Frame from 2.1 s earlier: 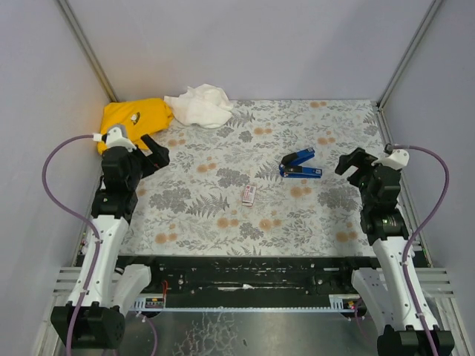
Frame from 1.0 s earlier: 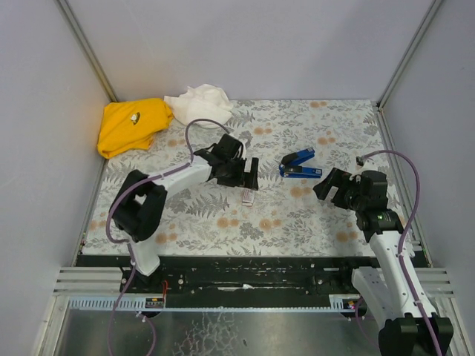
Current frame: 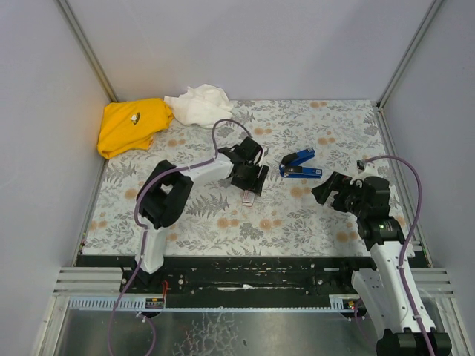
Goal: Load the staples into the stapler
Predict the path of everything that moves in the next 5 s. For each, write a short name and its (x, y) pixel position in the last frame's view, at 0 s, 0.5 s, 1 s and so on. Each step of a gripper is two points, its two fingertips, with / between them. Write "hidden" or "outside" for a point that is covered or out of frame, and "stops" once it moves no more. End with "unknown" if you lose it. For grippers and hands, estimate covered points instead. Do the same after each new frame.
red and white staple box sleeve: (249, 197) (256, 214) (262, 237) (262, 239) (262, 239) (262, 239) (262, 239) (262, 239) (262, 239) (262, 236) (265, 233)
robot's left gripper: (245, 188)/(259, 193) (263, 207)/(271, 216) (253, 225)/(266, 236) (238, 246)/(248, 244) (249, 245)/(256, 242) (245, 245)/(251, 243) (245, 246)/(250, 244) (249, 245)/(252, 244) (252, 244)/(253, 244) (251, 243)/(251, 243) (248, 242)/(248, 242)
robot's right gripper: (313, 190)/(333, 195) (314, 191)/(334, 196) (307, 200)/(326, 206) (291, 216)/(299, 218) (278, 226)/(283, 226) (270, 228)/(274, 228) (268, 233)/(270, 233) (268, 232)/(269, 232) (268, 232)/(268, 232) (269, 228)/(269, 228) (272, 224)/(272, 224)

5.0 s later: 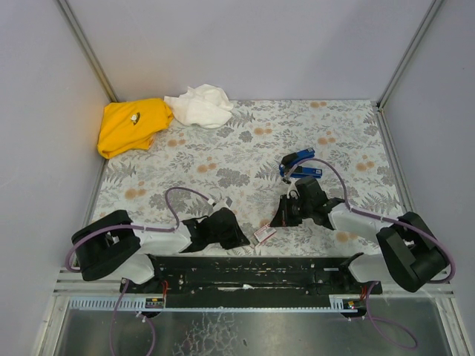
red and white staple box sleeve: (264, 234) (276, 224) (292, 220) stops
small inner tray of staples: (262, 235) (248, 232) (224, 218) (220, 218) stops
blue and black stapler: (301, 172) (301, 172) (301, 172) (301, 172) (301, 172) (301, 172) (301, 172) (298, 173) (287, 179) (265, 193) (258, 201)
robot's left gripper: (248, 242)/(249, 242) (239, 240)/(240, 240) (214, 225)/(214, 224) (203, 234)/(222, 224) (189, 161)/(214, 155) (171, 155)/(198, 151) (168, 159)/(194, 156) (167, 160)/(193, 156) (178, 163)/(202, 160) (218, 178)/(235, 172) (234, 186)/(243, 182)
robot's right gripper: (271, 225)/(271, 225) (282, 218)/(282, 218) (303, 218)/(303, 218) (300, 212)/(321, 215) (295, 177)/(320, 178) (298, 166)/(319, 167) (286, 175)/(305, 163) (291, 178)/(302, 168) (282, 176)/(287, 171) (262, 191)/(266, 185) (255, 199)/(259, 193)

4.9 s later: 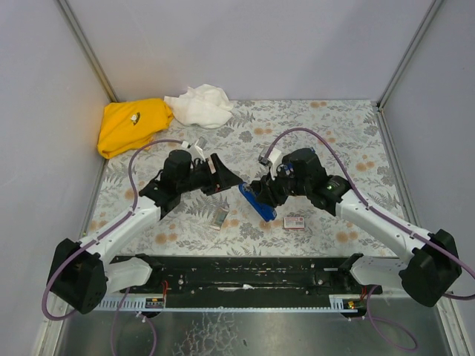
blue and black stapler: (258, 201) (258, 202) (251, 202) (236, 185) (231, 179) (240, 187) (236, 190) (233, 187) (226, 177) (230, 182) (231, 184)
robot's left gripper: (232, 185)/(243, 180) (240, 192)/(246, 189) (237, 191)/(237, 191) (218, 176)/(219, 175) (213, 169)/(214, 169) (231, 175)/(232, 175) (229, 180)/(230, 180) (225, 177)/(226, 177) (217, 167)/(218, 167) (221, 173)/(222, 172) (220, 174)/(221, 174)
robot's right gripper: (256, 199)/(259, 193) (255, 198)/(258, 192) (258, 198)/(262, 191) (270, 200)/(285, 191) (265, 184)/(287, 177) (252, 170)/(277, 170) (233, 182)/(258, 180) (240, 178)/(261, 179) (259, 183)/(280, 185) (223, 164)/(246, 163) (225, 170)/(238, 169)

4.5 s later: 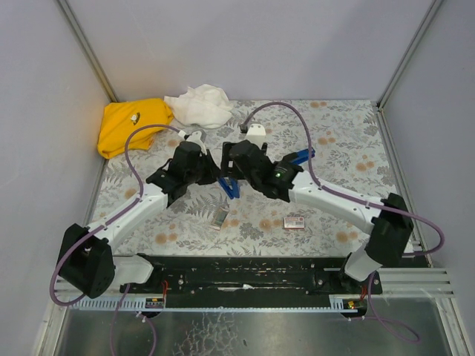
blue and black stapler: (230, 182) (231, 184) (231, 186) (232, 187) (240, 181) (245, 189) (250, 198) (254, 204) (254, 205) (254, 204) (263, 203)
robot's left gripper: (221, 173)/(222, 172) (220, 174)/(221, 174) (217, 173)/(218, 173) (210, 172)/(211, 171) (214, 161)/(215, 160) (214, 157)/(215, 157) (224, 164)/(224, 164) (235, 175)/(235, 175) (235, 176)/(236, 175) (235, 175)/(235, 175) (215, 161)/(230, 163)
robot's right gripper: (222, 164)/(245, 163) (225, 170)/(238, 169) (237, 172)/(247, 172) (259, 182)/(268, 183) (264, 200)/(273, 202) (262, 195)/(280, 196) (263, 197)/(283, 189) (242, 204)/(259, 189) (239, 204)/(250, 193) (239, 200)/(246, 193) (253, 194)/(261, 189)

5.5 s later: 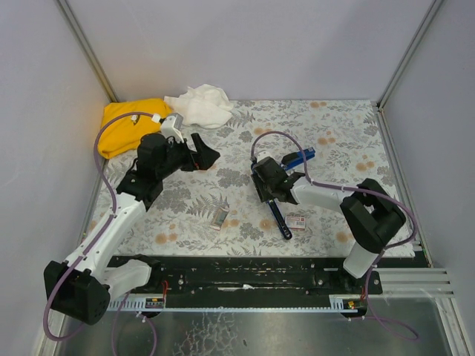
blue and black stapler: (298, 159) (298, 159) (298, 159) (298, 159) (298, 159) (298, 159) (299, 161) (295, 163) (270, 159) (260, 190) (256, 198)
robot's left gripper: (200, 153)/(219, 153) (199, 155)/(219, 155) (199, 156)/(220, 155) (205, 157)/(226, 160) (262, 153)/(280, 162) (278, 154)/(294, 164) (288, 157)/(296, 164) (287, 161)/(291, 164) (262, 163)/(268, 163) (248, 199)/(254, 198) (248, 200)/(253, 199)
robot's right gripper: (262, 194)/(270, 190) (260, 193)/(269, 190) (258, 193)/(272, 188) (260, 184)/(282, 178) (294, 190)/(316, 193) (305, 195)/(327, 200) (306, 201)/(329, 207) (306, 202)/(328, 208) (295, 200)/(314, 204) (265, 216)/(281, 216) (244, 221)/(258, 221)

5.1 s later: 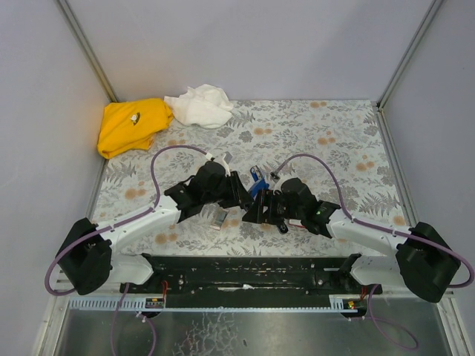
blue and black stapler: (255, 198) (255, 194) (257, 194) (256, 198) (252, 206) (250, 209) (249, 208) (249, 211) stops
robot's left gripper: (248, 201)/(253, 199) (248, 199)/(253, 198) (245, 198)/(251, 197) (239, 185)/(245, 184) (232, 176)/(238, 175) (229, 179)/(236, 178) (228, 178)/(235, 176) (221, 171)/(230, 169) (209, 155)/(223, 152) (226, 185)/(238, 182) (240, 189)/(246, 188)
robot's right gripper: (243, 218)/(257, 219) (247, 213)/(251, 214) (255, 218)/(257, 218) (260, 229)/(262, 229) (263, 243)/(264, 243) (263, 249)/(264, 249) (261, 245)/(263, 245) (262, 249)/(264, 249) (264, 253)/(265, 253) (262, 250)/(263, 250) (260, 247)/(261, 248)

